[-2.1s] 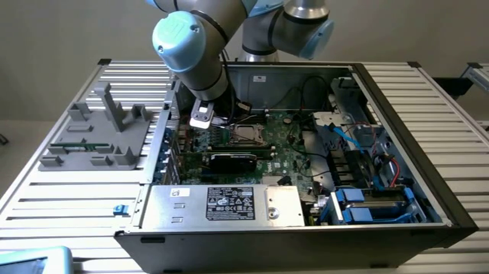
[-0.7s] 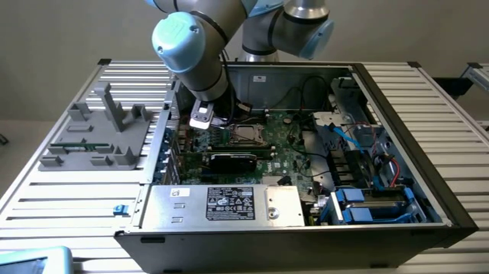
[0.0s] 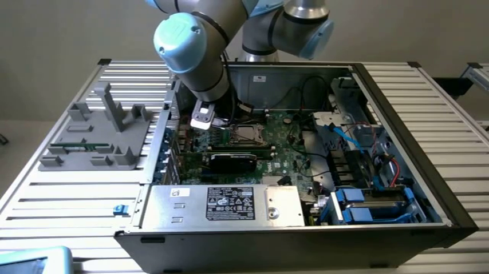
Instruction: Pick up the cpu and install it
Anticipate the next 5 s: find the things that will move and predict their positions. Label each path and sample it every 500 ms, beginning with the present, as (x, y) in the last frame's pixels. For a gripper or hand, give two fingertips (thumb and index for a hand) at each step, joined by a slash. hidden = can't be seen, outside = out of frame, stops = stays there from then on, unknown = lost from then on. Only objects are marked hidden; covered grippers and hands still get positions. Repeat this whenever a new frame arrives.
human hand: outside outside outside outside outside outside outside outside (335, 148)/(317, 145) (285, 122)/(264, 115) (271, 123)/(254, 118)

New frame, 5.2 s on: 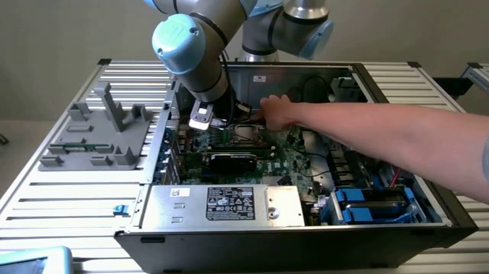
gripper: (234, 120)/(235, 120) (234, 120)/(235, 120) (234, 120)/(235, 120) (234, 120)/(235, 120) (234, 120)/(235, 120) (234, 119)/(235, 119) (234, 114)/(235, 115) (234, 110)/(235, 110) (234, 105)/(235, 105) (234, 99)/(235, 99) (234, 94)/(235, 94)

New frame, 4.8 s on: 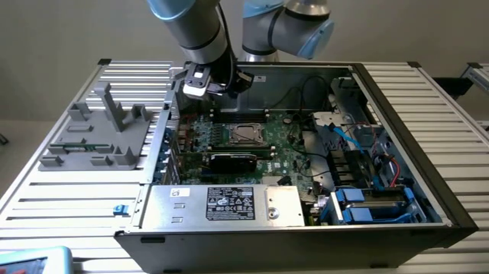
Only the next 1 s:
gripper: (234, 96)/(235, 96) (234, 90)/(235, 90) (234, 84)/(235, 85)

